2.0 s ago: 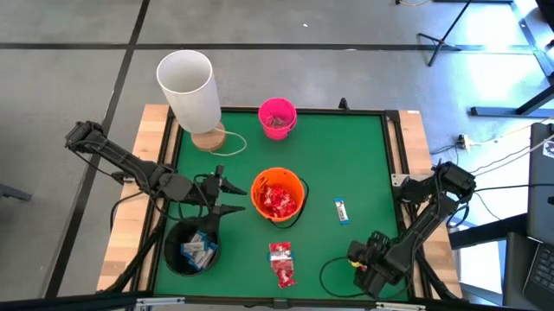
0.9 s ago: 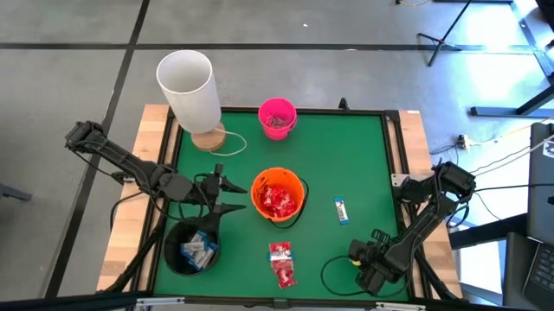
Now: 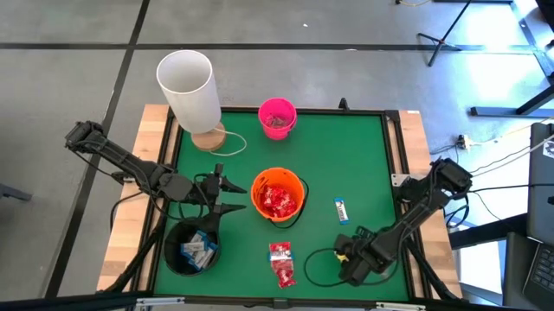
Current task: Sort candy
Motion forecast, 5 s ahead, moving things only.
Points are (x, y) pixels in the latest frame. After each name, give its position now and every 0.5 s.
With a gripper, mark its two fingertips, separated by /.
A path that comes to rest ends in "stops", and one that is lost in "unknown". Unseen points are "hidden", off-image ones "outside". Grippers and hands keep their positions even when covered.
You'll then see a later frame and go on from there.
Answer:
blue and white candy packet: hidden hidden hidden hidden (322, 248) (282, 215) (273, 211) (264, 206) (258, 203) (253, 206) (224, 218)
robot's left gripper: (247, 193)/(245, 206) (246, 194)/(245, 207) (247, 194)/(246, 207) (248, 195)/(247, 208) (248, 195)/(247, 208) (252, 196)/(252, 208) (257, 198)/(257, 208) (257, 199)/(257, 209) (257, 203)/(257, 207) (255, 208)/(255, 209) (218, 225)/(218, 226)
robot's right gripper: (344, 263)/(349, 251) (336, 259)/(342, 247) (340, 255)/(344, 249) (337, 251)/(337, 250) (319, 238)/(319, 238) (280, 202)/(280, 202) (264, 192)/(264, 192) (258, 195)/(258, 195) (257, 193)/(257, 193) (255, 199)/(259, 188) (262, 196)/(267, 180)

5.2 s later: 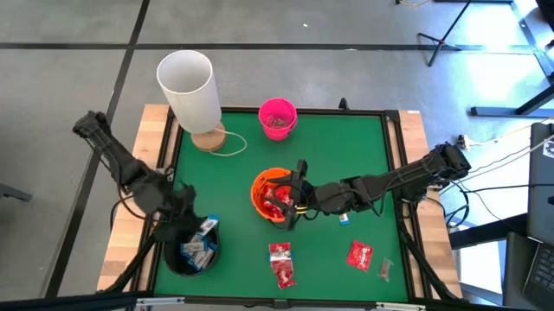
blue and white candy packet: (208, 225) (197, 233) (200, 239) (202, 245) stops
red candy packet: (359, 255) (359, 255) (359, 255) (359, 255) (359, 255) (359, 255) (359, 255) (359, 255) (356, 254) (351, 250) (326, 252)
robot's left gripper: (203, 229)/(203, 229) (190, 239)/(190, 239) (190, 236)/(190, 237) (193, 242)/(192, 249) (210, 227)/(209, 236) (232, 224)/(228, 233) (249, 222)/(244, 231) (253, 214)/(248, 223) (253, 212)/(249, 221) (253, 211)/(249, 220) (254, 207)/(251, 216)
robot's right gripper: (263, 196)/(267, 181) (263, 196)/(267, 181) (263, 196)/(267, 181) (264, 197)/(268, 182) (289, 204)/(292, 190) (337, 236)/(339, 222) (359, 259)/(364, 247) (360, 255)/(366, 245) (362, 254)/(366, 246) (359, 246)/(359, 246) (335, 237)/(335, 237)

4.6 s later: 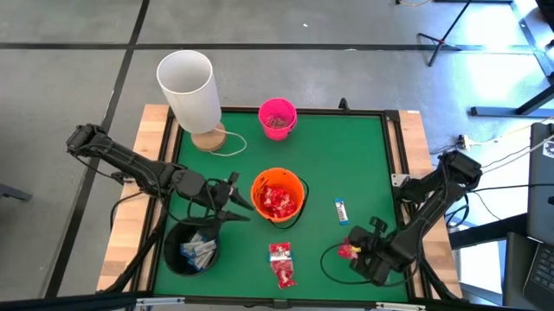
red candy packet: (350, 249) (320, 253) (290, 226) (282, 210) (279, 199) (280, 200) stops
robot's right gripper: (356, 244)/(356, 243) (326, 242)/(326, 242) (293, 224)/(293, 224) (285, 186)/(285, 186) (286, 185)/(286, 185) (286, 188)/(287, 185) (296, 205)/(297, 198) (351, 255)/(354, 248) (378, 273)/(389, 265) (388, 271)/(400, 265) (388, 270)/(397, 265)

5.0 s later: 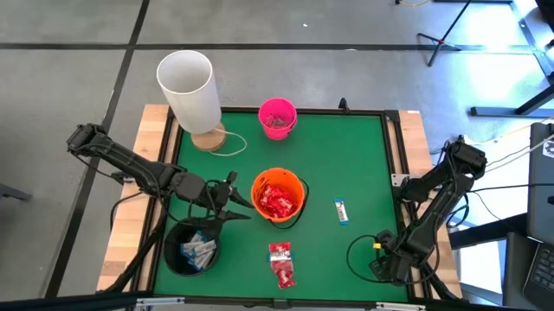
small clear-wrapped candy: hidden hidden (381, 277) hidden hidden hidden hidden hidden (295, 158) (290, 139) (284, 115)
robot's left gripper: (253, 209)/(250, 218) (252, 209)/(250, 218) (253, 208)/(250, 217) (253, 207)/(250, 216) (253, 207)/(250, 216) (253, 207)/(250, 216) (253, 207)/(250, 216) (253, 207)/(250, 216) (251, 207)/(249, 215) (238, 191)/(237, 200) (236, 187)/(235, 196)
robot's right gripper: (388, 270)/(397, 265) (386, 272)/(395, 266) (372, 268)/(380, 261) (375, 283)/(384, 276) (378, 283)/(381, 280) (349, 268)/(350, 267) (326, 228)/(327, 227) (314, 190)/(315, 188) (296, 164)/(297, 162) (296, 122)/(297, 120) (282, 104)/(283, 103)

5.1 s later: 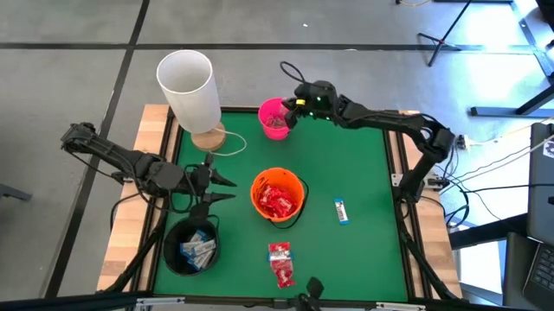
small clear-wrapped candy: (283, 110) (281, 116) (280, 122) stops
blue and white candy packet: (341, 211) (341, 211) (341, 211) (341, 211) hidden hidden (345, 210) (345, 210) (345, 210) (330, 215) (313, 220)
robot's right gripper: (282, 103)/(283, 102) (280, 106)/(284, 101) (297, 136)/(302, 127) (329, 196)/(335, 188) (334, 223)/(342, 215) (336, 220)/(347, 211) (343, 216)/(354, 209) (345, 216)/(355, 210) (347, 216)/(351, 212) (340, 214)/(345, 209) (317, 228)/(319, 222)

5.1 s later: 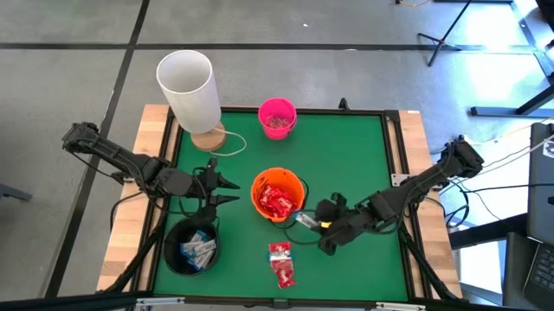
blue and white candy packet: (306, 220) (279, 227) (266, 228) (258, 229) (258, 229) (256, 228) (254, 226) (250, 223) (235, 221) (220, 218) (209, 216)
robot's left gripper: (240, 189)/(239, 198) (244, 202)/(242, 211) (247, 214)/(244, 224) (249, 218)/(246, 228) (251, 222)/(247, 232) (256, 220)/(250, 236) (259, 222)/(254, 236) (258, 224)/(255, 232) (255, 228)/(255, 229) (239, 219)/(238, 220) (210, 216)/(210, 217)
robot's right gripper: (311, 229)/(314, 222) (284, 236)/(284, 227) (264, 236)/(264, 228) (262, 238)/(261, 230) (262, 238)/(261, 230) (262, 236)/(261, 229) (259, 229)/(259, 222) (259, 230)/(259, 222) (260, 232)/(259, 225) (261, 234)/(260, 227) (260, 229)/(259, 221)

